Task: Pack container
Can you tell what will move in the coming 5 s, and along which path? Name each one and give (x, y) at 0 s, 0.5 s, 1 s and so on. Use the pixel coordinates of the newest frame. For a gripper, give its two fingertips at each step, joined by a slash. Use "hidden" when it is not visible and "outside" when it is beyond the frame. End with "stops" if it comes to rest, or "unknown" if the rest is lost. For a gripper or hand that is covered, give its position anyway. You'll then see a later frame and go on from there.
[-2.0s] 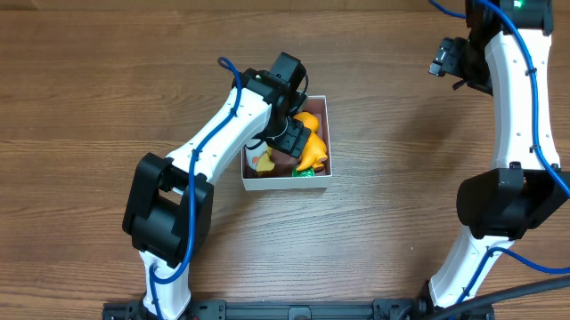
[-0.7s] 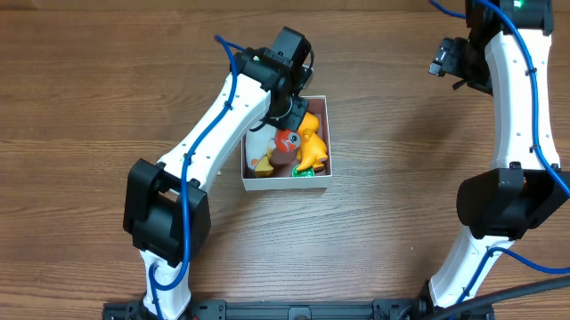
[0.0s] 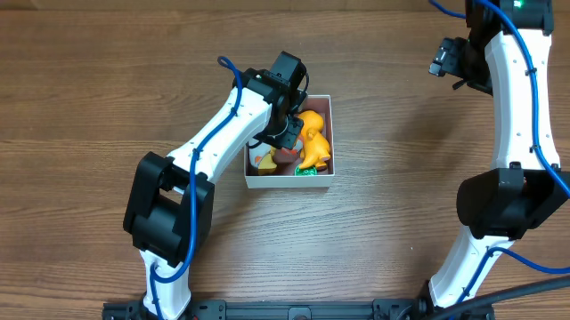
robot's left gripper: (281, 142)/(282, 142) (285, 127)/(286, 127) (194, 113)/(232, 107) (187, 158)/(207, 146) (198, 182)/(211, 166) (199, 180)/(215, 165) (190, 186)/(211, 176) (193, 176)/(210, 173) (193, 179)/(210, 177) (188, 186)/(205, 185) (184, 186)/(196, 184)

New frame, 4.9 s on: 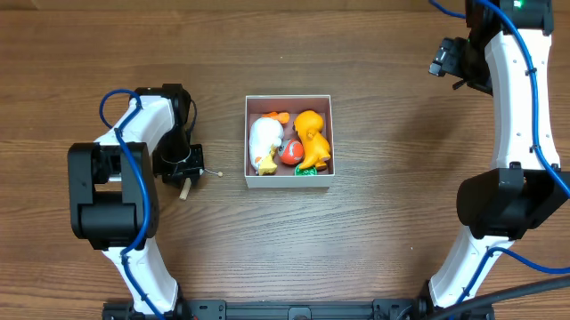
small rattle drum with wooden handle: (191, 173) (197, 139) (203, 105) (208, 71) (230, 103) (252, 134) (269, 160) stops
robot's left gripper: (181, 187)/(193, 186) (191, 185)/(198, 184) (193, 172)/(195, 172) (215, 80)/(217, 80) (285, 124)/(287, 125) (273, 155)/(275, 156) (262, 168)/(264, 169) (251, 149)/(278, 160) (241, 101)/(262, 104) (148, 82)/(189, 64) (144, 83)/(187, 64)

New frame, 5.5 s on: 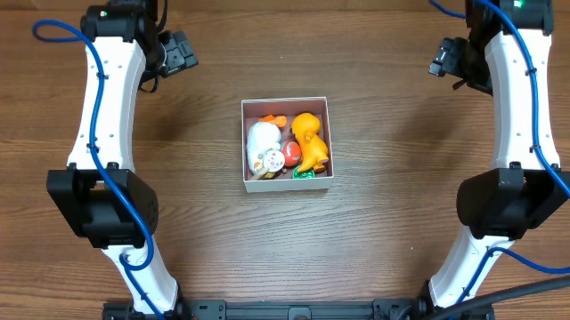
small rattle drum with wooden handle: (272, 163) (272, 163) (272, 163) (272, 163) (273, 164) (280, 172) stops
robot's right gripper: (443, 78)/(491, 93) (451, 68)/(500, 85) outside outside (479, 120)/(521, 145) (450, 150)/(495, 163) (437, 162)/(482, 172) (430, 167)/(474, 177) stops

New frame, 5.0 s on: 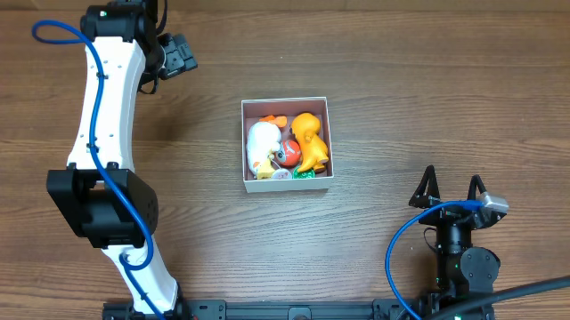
robot's left gripper: (143, 86)/(185, 67) (72, 66)/(130, 36) outside/(53, 175) (66, 174)/(116, 146) (117, 170)/(157, 152) (126, 177)/(169, 164) (143, 172)/(193, 173) (146, 175)/(195, 177) stops

